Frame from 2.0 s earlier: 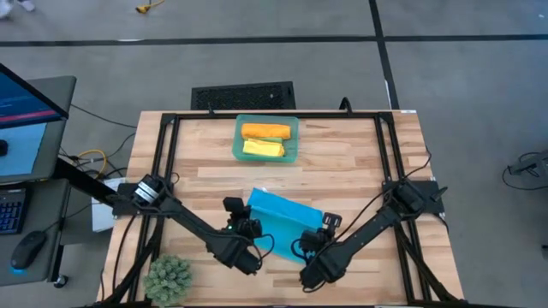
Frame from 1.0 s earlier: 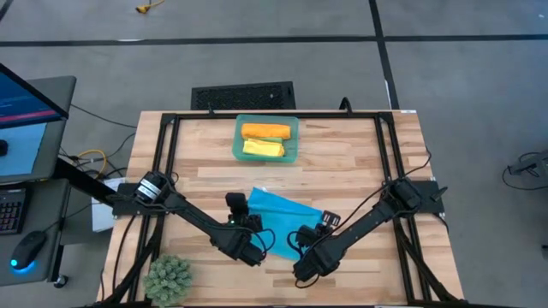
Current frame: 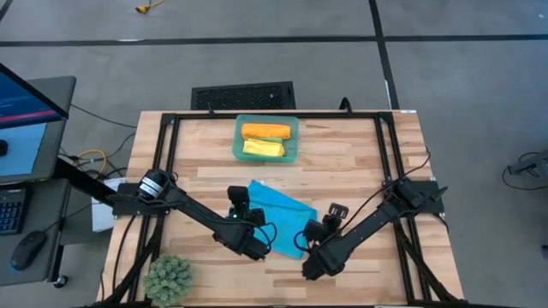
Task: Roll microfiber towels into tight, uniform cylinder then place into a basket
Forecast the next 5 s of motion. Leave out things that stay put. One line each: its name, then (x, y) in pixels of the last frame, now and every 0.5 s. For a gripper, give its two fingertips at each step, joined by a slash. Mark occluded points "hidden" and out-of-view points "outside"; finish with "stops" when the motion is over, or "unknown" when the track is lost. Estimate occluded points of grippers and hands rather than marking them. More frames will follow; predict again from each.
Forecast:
robot's left gripper: (247, 191)/(248, 200) (237, 211)/(240, 221) (238, 220)/(241, 232) (233, 211)/(236, 224) (232, 213)/(235, 225) (232, 213)/(235, 226) (232, 213)/(235, 226) (233, 212)/(236, 225) (238, 217)/(239, 229) (236, 226)/(237, 239) (225, 236)/(224, 251)
robot's right gripper: (326, 220)/(328, 216) (323, 219)/(326, 215) (303, 214)/(306, 210) (300, 209)/(305, 201) (303, 212)/(306, 205) (305, 214)/(305, 213) (312, 219)/(313, 219) (322, 221)/(323, 221) (315, 221)/(317, 218) (313, 221)/(318, 214) (277, 195)/(280, 187)

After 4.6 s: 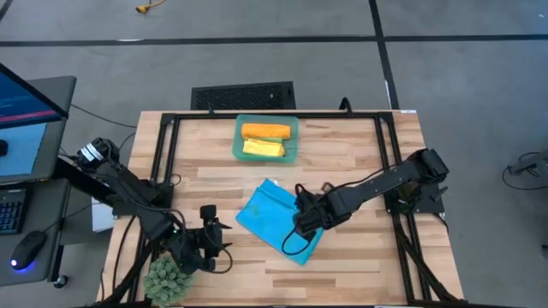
robot's left gripper: (234, 228)/(234, 241) (224, 237)/(223, 252) (222, 235)/(222, 249) (222, 232)/(222, 246) (222, 232)/(222, 246) (222, 232)/(222, 246) (222, 232)/(222, 246) (222, 232)/(222, 246) (222, 232)/(222, 246) (225, 229)/(225, 243) (242, 212)/(244, 225)
robot's right gripper: (308, 216)/(313, 208) (272, 190)/(275, 182) (263, 191)/(264, 182) (265, 194)/(266, 186) (264, 195)/(266, 187) (266, 195)/(267, 190) (268, 188)/(269, 187) (269, 187)/(271, 182) (280, 187)/(284, 175) (295, 225)/(299, 215) (296, 208)/(299, 204)

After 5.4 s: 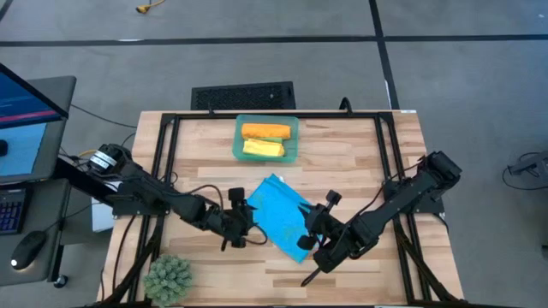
blue microfiber towel: (284, 218) (284, 218) (284, 218) (283, 219) (282, 219) (282, 219) (273, 213) (260, 204) (260, 204) (261, 204) (263, 208)
robot's left gripper: (257, 210)/(257, 223) (264, 214)/(264, 226) (254, 215)/(254, 227) (250, 210)/(248, 221) (271, 214)/(271, 227) (273, 218)/(274, 230) (261, 210)/(258, 221) (259, 203)/(257, 213) (280, 205)/(282, 217) (279, 209)/(281, 221) (278, 218)/(279, 229)

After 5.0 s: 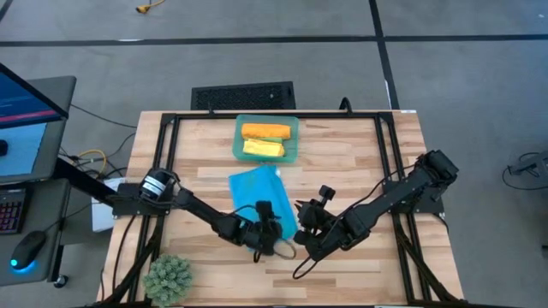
blue microfiber towel: (263, 208) (267, 228) stops
robot's left gripper: (278, 218)/(279, 229) (277, 248)/(274, 259) (273, 247)/(269, 257) (236, 258)/(233, 269) (229, 258)/(227, 269) (236, 253)/(234, 265) (238, 253)/(234, 264) (237, 256)/(236, 261) (239, 261)/(239, 262) stops
robot's right gripper: (295, 204)/(297, 201) (295, 204)/(297, 201) (295, 205)/(297, 202) (284, 232)/(285, 227) (282, 259)/(282, 254) (280, 266)/(279, 261) (277, 276)/(276, 271) (275, 273)/(274, 268) (280, 278)/(276, 265) (281, 275)/(278, 262) (279, 261)/(279, 260)

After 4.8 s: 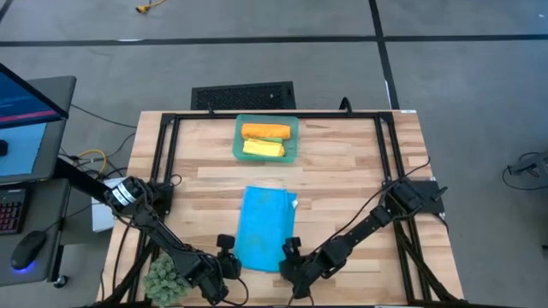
blue microfiber towel: (265, 228) (262, 225) (267, 243) (271, 247) (277, 241) (277, 239) stops
robot's left gripper: (238, 262)/(238, 262) (236, 263)/(236, 263) (233, 274)/(233, 274) (237, 265)/(237, 265) (249, 229)/(249, 229) (259, 214)/(259, 214) (259, 212)/(259, 213) (261, 211)/(260, 219) (257, 212)/(255, 223) (257, 236)/(255, 248) (262, 234)/(260, 246)
robot's right gripper: (280, 269)/(279, 262) (280, 261)/(280, 260) (276, 282)/(276, 281) (279, 286)/(279, 285) (291, 258)/(291, 257) (298, 241)/(298, 240) (297, 239)/(298, 237) (297, 243)/(301, 236) (300, 248)/(303, 242) (286, 258)/(289, 251) (286, 256)/(289, 250)

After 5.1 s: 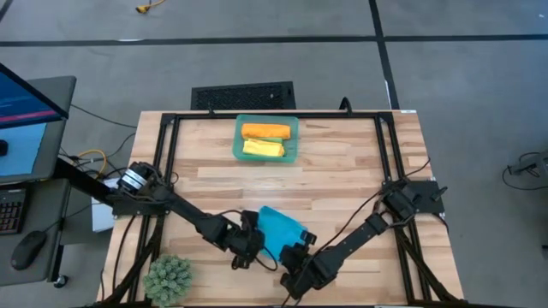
robot's left gripper: (260, 235)/(258, 247) (256, 241)/(258, 253) (257, 244)/(258, 257) (255, 244)/(256, 256) (246, 245)/(246, 259) (246, 250)/(245, 264) (247, 250)/(246, 264) (251, 253)/(249, 266) (255, 256)/(252, 269) (251, 252)/(249, 264) (248, 248)/(246, 260)
robot's right gripper: (287, 256)/(289, 250) (296, 241)/(297, 235) (296, 246)/(297, 239) (301, 246)/(302, 240) (317, 242)/(319, 236) (327, 217)/(331, 211) (312, 238)/(314, 231) (302, 246)/(304, 238) (302, 249)/(304, 238) (298, 247)/(300, 236) (296, 250)/(297, 240)

